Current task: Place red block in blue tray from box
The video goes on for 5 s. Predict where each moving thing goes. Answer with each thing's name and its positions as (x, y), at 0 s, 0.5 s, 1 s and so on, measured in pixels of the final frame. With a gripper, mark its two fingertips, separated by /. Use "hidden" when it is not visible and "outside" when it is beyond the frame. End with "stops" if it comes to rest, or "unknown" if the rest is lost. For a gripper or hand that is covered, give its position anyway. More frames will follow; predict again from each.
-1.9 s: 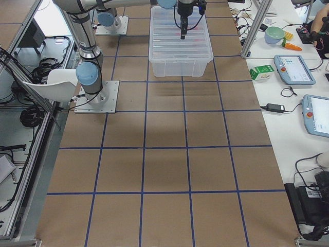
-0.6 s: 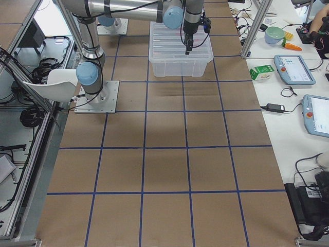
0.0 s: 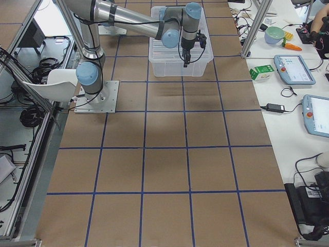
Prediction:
clear plastic box lid: (180, 33) (180, 35) (180, 37) (180, 41) (180, 45) (180, 48) (180, 52) (180, 55) stops
robot's left gripper: outside outside outside outside outside outside outside outside (174, 2)/(174, 7) (175, 12)/(175, 17) (177, 19)/(177, 23)
robot's right gripper: (184, 56)/(185, 66) (186, 62)/(187, 72) (186, 66)/(188, 77) (186, 70)/(189, 81) (186, 75)/(189, 86) (186, 80)/(189, 91) (185, 84)/(189, 96) (184, 87)/(189, 99) (185, 87)/(189, 99) (185, 74)/(188, 87) (180, 55)/(181, 67)

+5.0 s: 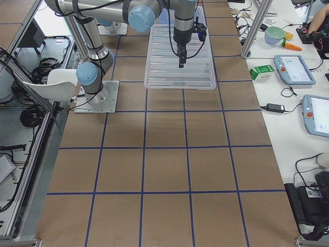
robot's left gripper: (177, 19)/(177, 24) (176, 26)/(176, 30) (176, 29)/(175, 34) (177, 31)/(176, 34) (178, 29)/(178, 31) (181, 14)/(181, 16) outside outside outside (179, 7)/(179, 8) (178, 10)/(178, 12)
robot's right gripper: (180, 55)/(181, 67) (180, 42)/(180, 53) (180, 37)/(179, 47) (182, 37)/(183, 47) (182, 34)/(184, 45) (183, 34)/(184, 45) (183, 34)/(184, 45) (186, 49)/(189, 61) (187, 76)/(190, 90) (188, 91)/(192, 104) (184, 92)/(186, 105)

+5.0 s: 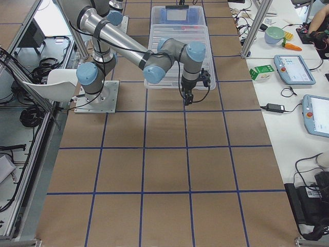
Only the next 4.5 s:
clear plastic box lid: (180, 56) (180, 50) (181, 43) (181, 36) (181, 35) stops
robot's left gripper: (178, 10)/(178, 12) (178, 13)/(178, 15) (178, 14)/(178, 16) (179, 9)/(179, 14) (180, 2)/(180, 7) outside outside outside stops
robot's right gripper: (184, 92)/(186, 105) (184, 87)/(186, 100) (186, 76)/(187, 88) (186, 67)/(187, 78) (186, 63)/(188, 73) (191, 59)/(193, 70) (185, 42)/(187, 54) (181, 31)/(183, 42) (179, 28)/(180, 39) (177, 29)/(179, 39)

